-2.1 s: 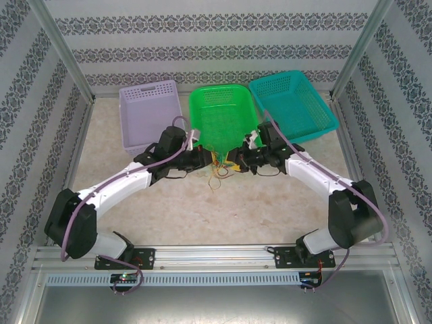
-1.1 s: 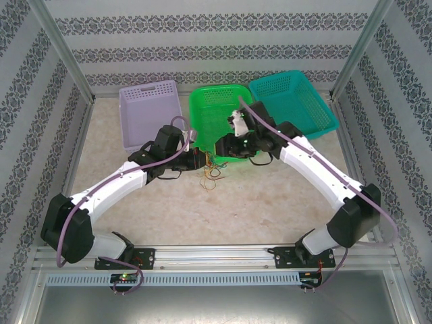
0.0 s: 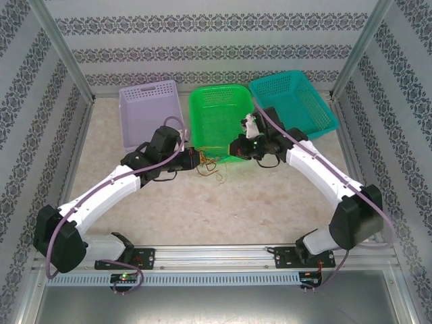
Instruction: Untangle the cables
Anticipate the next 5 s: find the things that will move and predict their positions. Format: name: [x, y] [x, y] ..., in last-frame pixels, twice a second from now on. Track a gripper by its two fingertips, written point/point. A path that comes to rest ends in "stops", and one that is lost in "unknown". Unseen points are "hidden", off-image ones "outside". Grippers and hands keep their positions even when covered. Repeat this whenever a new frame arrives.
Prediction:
tangled multicolored cable bundle: [208, 162] [184, 165] [184, 162] [183, 162] [183, 162] [183, 162] [185, 162] [190, 158] [202, 158] [207, 158] [193, 147]
long yellow cable: [214, 161] [223, 156] [227, 153] [221, 161] [214, 170] [209, 177] [208, 177] [198, 175] [202, 187] [203, 191] [196, 177]
red cable: [207, 167] [180, 172] [183, 167] [183, 167] [182, 167] [183, 167] [185, 166] [191, 161] [202, 163] [209, 166] [194, 153]
green cable: [215, 159] [193, 155] [186, 152] [186, 153] [185, 154] [186, 155] [190, 155] [200, 149] [210, 144] [211, 144] [197, 141]
robot's left gripper: [198, 158]/[199, 158] [173, 163]/[174, 163] [168, 161]/[169, 161] [163, 173]/[163, 172] [166, 172]/[166, 172] [173, 162]/[174, 161] [178, 161]/[179, 160] [172, 160]/[173, 159] [164, 160]/[171, 153] [194, 166]/[203, 159] [193, 148]/[193, 148]
robot's right gripper: [230, 152]/[231, 152] [262, 147]/[262, 147] [273, 141]/[273, 141] [270, 160]/[270, 160] [266, 168]/[268, 169] [210, 159]/[221, 162] [189, 154]/[193, 157] [205, 149]/[205, 149] [216, 150]/[217, 150] [214, 151]/[214, 151] [222, 150]/[222, 150]

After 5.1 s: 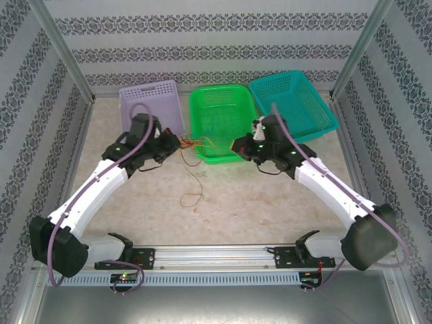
tangled multicolored cable bundle: [189, 144] [176, 157] [163, 170] [153, 179] [149, 182] [147, 183] [149, 182] [153, 181] stops
long yellow cable: [194, 173] [210, 160] [227, 148] [242, 129] [255, 99] [290, 67] [287, 65] [248, 86] [223, 120] [219, 144] [220, 144]
red cable: [190, 150] [179, 164] [168, 179] [160, 189] [157, 193] [156, 194] [158, 192] [162, 190] stops
green cable: [193, 140] [180, 152] [167, 163] [159, 171] [157, 174] [156, 175] [159, 174] [164, 174] stops
robot's left gripper: [179, 143]/[179, 143] [160, 150]/[160, 150] [139, 168]/[139, 168] [137, 189]/[137, 189] [138, 188]/[138, 188] [138, 186]/[138, 186] [141, 179]/[153, 173] [152, 131]/[168, 122] [170, 110]/[181, 99] [196, 167]/[199, 143] [220, 164]/[221, 150]
robot's right gripper: [232, 148]/[232, 148] [260, 149]/[260, 149] [297, 131]/[298, 131] [315, 81]/[315, 81] [323, 40]/[323, 40] [356, 4]/[357, 4] [330, 0]/[330, 0] [294, 22]/[295, 22] [232, 73]/[232, 73] [229, 91]/[230, 91] [234, 101]/[234, 101]

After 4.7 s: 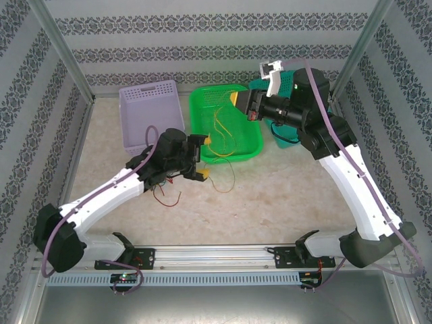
long yellow cable: [221, 148] [219, 141] [205, 125] [172, 95] [156, 98] [156, 114] [157, 121] stops
robot's left gripper: [208, 168]/[210, 144] [212, 147]/[212, 147] [157, 73]/[157, 73] [135, 22]/[135, 22] [129, 43]/[129, 43] [138, 76]/[138, 76] [135, 96]/[142, 81] [121, 145]/[133, 124] [138, 200]/[147, 179] [143, 193]/[150, 175] [156, 180]/[156, 179]
robot's right gripper: [232, 97]/[232, 97] [237, 106]/[237, 106] [231, 121]/[231, 121] [183, 105]/[183, 105] [164, 105]/[164, 105] [173, 107]/[181, 111] [198, 106]/[207, 110] [200, 172]/[209, 168] [166, 196]/[173, 187] [169, 188]/[174, 181] [173, 182]/[173, 182]

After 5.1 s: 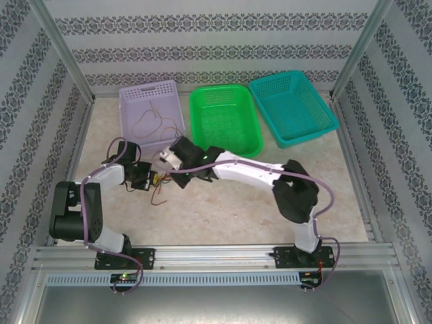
tangled multicolored cable bundle: [159, 179] [159, 178] [160, 177] [162, 177] [164, 177] [164, 177] [164, 177] [165, 178] [167, 182] [169, 186] [171, 189]
red cable: [161, 188] [183, 155] [205, 121] [245, 97] [286, 81] [293, 96] [288, 120] [286, 123] stops
green cable: [165, 175] [166, 174] [167, 172] [170, 173] [172, 173] [172, 173] [172, 173] [173, 175] [175, 180] [176, 185] [177, 188]
robot's left gripper: [156, 179]/[156, 179] [155, 178]/[155, 178] [152, 178]/[152, 178] [154, 169]/[160, 157] [157, 165]/[167, 150] [158, 162]/[168, 147] [152, 173]/[164, 158] [149, 183]/[161, 170] [156, 183]/[156, 183] [161, 188]/[162, 188] [163, 189]/[163, 189]
robot's right gripper: [175, 175]/[175, 175] [205, 151]/[206, 151] [232, 122]/[233, 122] [278, 98]/[278, 98] [305, 92]/[305, 92] [306, 97]/[307, 103] [308, 96]/[313, 106] [234, 165]/[245, 167] [206, 176]/[217, 177] [188, 174]/[197, 184] [183, 181]/[186, 188]

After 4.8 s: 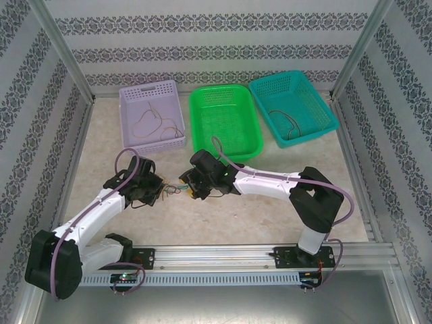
tangled multicolored cable bundle: [171, 188] [171, 189] [178, 177] [174, 181] [172, 183] [174, 182] [178, 178] [181, 177] [189, 187] [194, 196] [194, 188]
green cable: [178, 188] [176, 188] [185, 176] [183, 178] [182, 181] [182, 180] [186, 178] [190, 177] [199, 187] [204, 194] [202, 185]
robot's left gripper: [162, 189]/[162, 189] [163, 189]/[163, 189] [169, 180]/[169, 180] [161, 185]/[161, 185] [164, 184]/[164, 184] [166, 183]/[166, 183] [166, 182]/[168, 179] [170, 180]/[170, 180] [159, 187]/[165, 180] [167, 197]/[179, 186] [185, 176]/[197, 172]
robot's right gripper: [182, 181]/[188, 190] [183, 184]/[186, 189] [195, 175]/[195, 175] [225, 171]/[225, 171] [193, 175]/[202, 184] [194, 178]/[194, 178] [203, 174]/[203, 174] [211, 173]/[211, 174] [221, 181]/[222, 181] [223, 181]/[223, 181] [220, 170]/[220, 170]

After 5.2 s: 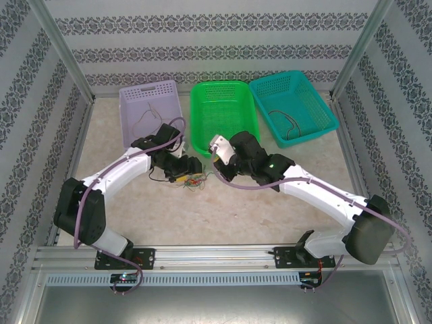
tangled multicolored cable bundle: [194, 181] [192, 182] [200, 194] [203, 198] [207, 201] [192, 188] [170, 190] [164, 190] stops
green cable: [201, 178] [199, 178] [209, 193] [213, 198] [219, 200] [224, 185] [232, 176] [229, 158] [224, 153] [222, 152] [221, 146]
robot's left gripper: [187, 178]/[200, 174] [174, 174]/[190, 171] [169, 190]/[183, 179] [197, 184]/[214, 181] [201, 193]/[208, 193] [181, 183]/[182, 183] [152, 186]/[154, 186] [153, 170]/[170, 162] [174, 163]/[183, 141] [195, 145]/[195, 133] [190, 140]/[190, 139]
robot's right gripper: [215, 162]/[215, 161] [210, 157]/[210, 157] [232, 180]/[233, 179] [236, 184]/[236, 183] [240, 182]/[241, 182] [251, 177]/[251, 176] [263, 165]/[263, 165] [261, 154]/[262, 154] [257, 149]/[257, 149] [252, 148]/[252, 148] [251, 149]/[252, 149]

